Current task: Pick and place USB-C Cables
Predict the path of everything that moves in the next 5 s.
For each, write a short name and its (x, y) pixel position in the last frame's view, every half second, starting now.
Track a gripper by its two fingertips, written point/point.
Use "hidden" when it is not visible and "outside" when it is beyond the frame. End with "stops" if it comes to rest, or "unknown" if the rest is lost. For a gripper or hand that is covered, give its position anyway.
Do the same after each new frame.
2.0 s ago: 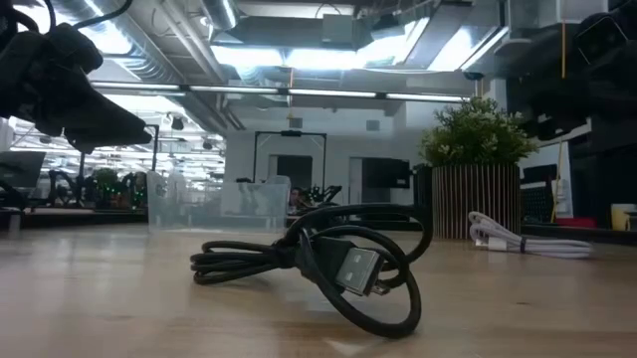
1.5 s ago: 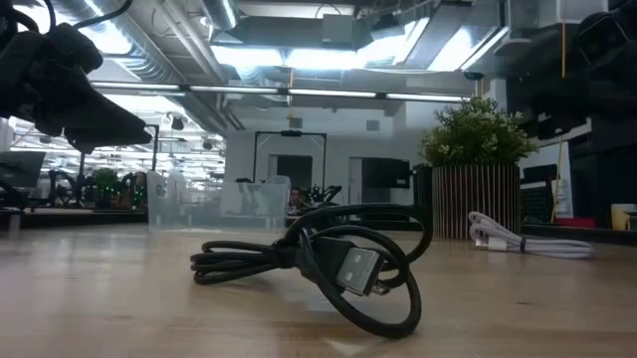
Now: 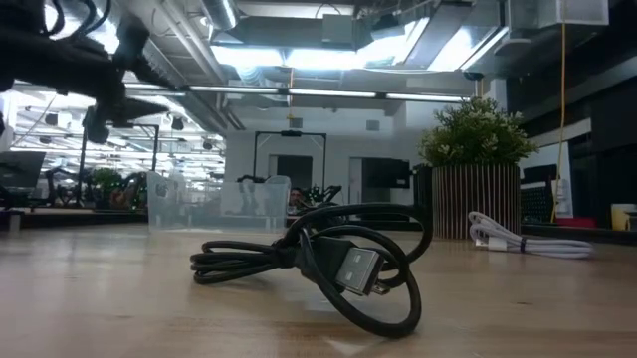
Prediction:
pale lavender bundled cable: (529, 237) (529, 237) (529, 237) (529, 237) (527, 237) (430, 237) (372, 237) stops
robot's left gripper: (168, 108)/(177, 90) (174, 130)/(183, 113) (200, 49)/(200, 26) outside (263, 3)/outside outside (286, 55)/(292, 35) (356, 120)/(363, 109) (379, 141)/(386, 132) (363, 220)/(365, 225) (341, 237)/(340, 244)
robot's right gripper: outside (505, 62)/(504, 75) (510, 156)/(514, 160) (525, 215)/(529, 214) (513, 249)/(519, 245) (387, 202)/(393, 208) (454, 149)/(457, 162) (544, 182)/(549, 187) (550, 182)/(553, 187) (569, 180)/(570, 185) (567, 179)/(568, 184)

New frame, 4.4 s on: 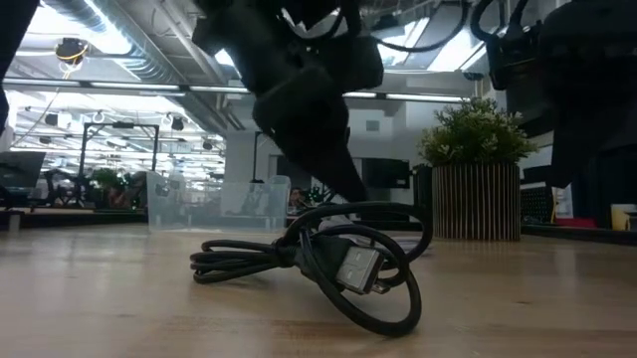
pale lavender bundled cable: (372, 237) (372, 237) (370, 238) (357, 210) (343, 183) (297, 171) (243, 163) (223, 188) (221, 214) (219, 219) (219, 219)
robot's left gripper: (368, 206)/(369, 208) (351, 231)/(351, 238) (334, 240)/(334, 247) (328, 244)/(328, 246) (319, 184)/(319, 185) (243, 119)/(243, 119) (205, 123)/(204, 123) (217, 189)/(217, 190) (220, 195)/(218, 197) (263, 152)/(263, 153) (363, 43)/(365, 38)
robot's right gripper: (567, 180)/(568, 185) (567, 179)/(568, 184) (568, 179)/(568, 184) (568, 179)/(568, 184) (555, 177)/(556, 182) (548, 175)/(551, 180) (546, 173)/(548, 179) (545, 172)/(547, 179) (544, 171)/(546, 178) (544, 171)/(546, 178) (536, 170)/(539, 177)

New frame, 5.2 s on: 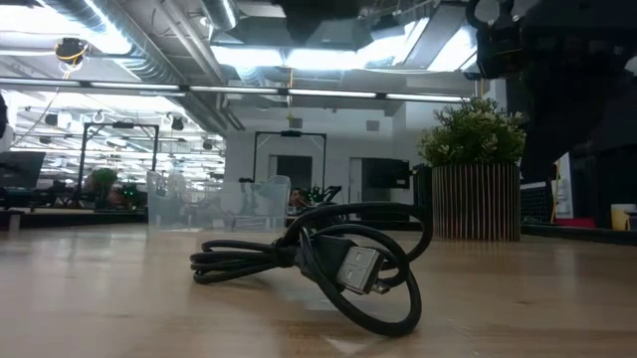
white bundled cable: hidden hidden hidden (8, 237) (16, 235) (125, 188) (258, 129) (256, 152) (209, 213) (211, 218) (211, 219)
robot's left gripper: (360, 8)/outside (133, 60)/(114, 46) (9, 145)/outside outside outside (215, 80)/(214, 80) (321, 87)/(321, 87) (238, 165)/(238, 165) (209, 188)/(209, 188) (311, 125)/(310, 117) (369, 171)/(359, 163)
robot's right gripper: (536, 170)/(538, 176) (530, 169)/(531, 174) (521, 167)/(523, 172) (520, 166)/(522, 172) (520, 167)/(522, 172) (520, 167)/(522, 172) (519, 166)/(522, 171) (520, 166)/(521, 171) (511, 164)/(513, 168) (509, 162)/(511, 167) (519, 165)/(520, 170)

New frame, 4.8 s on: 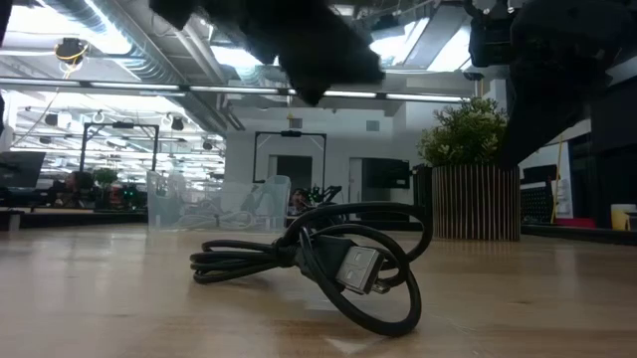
black cable with silver USB plug: (313, 266) (305, 295) (288, 275) (283, 262) (292, 260) (296, 259) (294, 262) (298, 263) (305, 260) (323, 161) (309, 112)
robot's left gripper: (387, 76)/(384, 62) (317, 269)/(296, 272) (301, 246)/(283, 247) (237, 239)/(213, 237) (240, 258)/(219, 263) (287, 205)/(266, 208) (273, 238)/(255, 244) (245, 295)/(224, 303) (234, 305)/(230, 306) (322, 160)/(321, 160) (297, 84)/(297, 84)
robot's right gripper: (509, 162)/(511, 167) (527, 166)/(527, 172) stops

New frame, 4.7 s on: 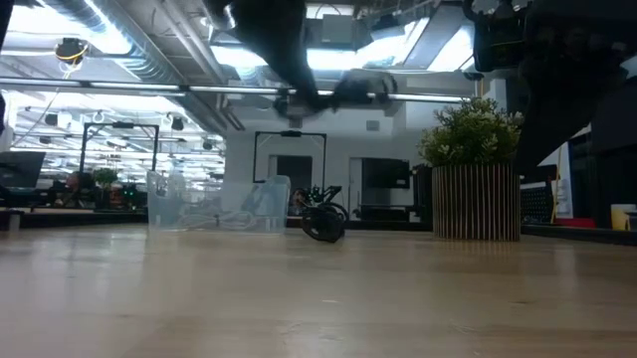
black cable with silver USB plug: (334, 96) (291, 122) (248, 147) (213, 175) (222, 204) (225, 210) stops
robot's left gripper: (319, 103)/(319, 103) (279, 95)/(279, 95) (233, 123)/(233, 123) (206, 174)/(206, 174) (219, 190)/(219, 191) (235, 187)/(236, 188) (354, 67)/(355, 65) outside outside outside outside
robot's right gripper: (529, 165)/(529, 172) (526, 164)/(526, 171) (526, 164)/(525, 170) (526, 164)/(525, 170) (526, 164)/(525, 170) (526, 164)/(525, 170) (506, 160)/(506, 164) (607, 160)/(603, 172) outside outside outside

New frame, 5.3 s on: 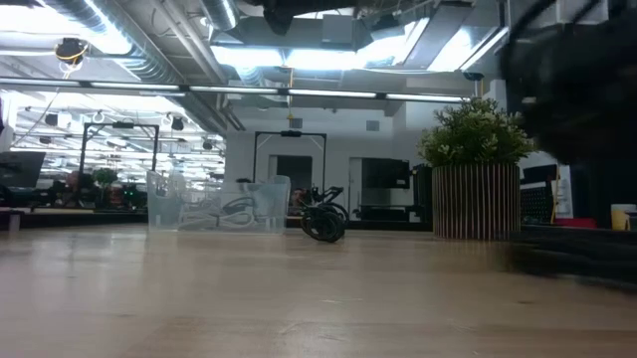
thick black bundled cable: (587, 259) (455, 254) (428, 254) (428, 254) (431, 254) (435, 254) (384, 181) (332, 108) (295, 79) (254, 121) (230, 147)
robot's left gripper: outside outside outside (420, 101)/(416, 101) (408, 184)/(391, 192) (409, 230)/(389, 240) (349, 268)/(337, 274) (322, 135)/(318, 135) (289, 88)/(288, 88) (242, 138)/(242, 138) (221, 154)/(220, 154)
robot's right gripper: outside (457, 194)/(464, 213) outside outside outside outside outside outside outside outside outside

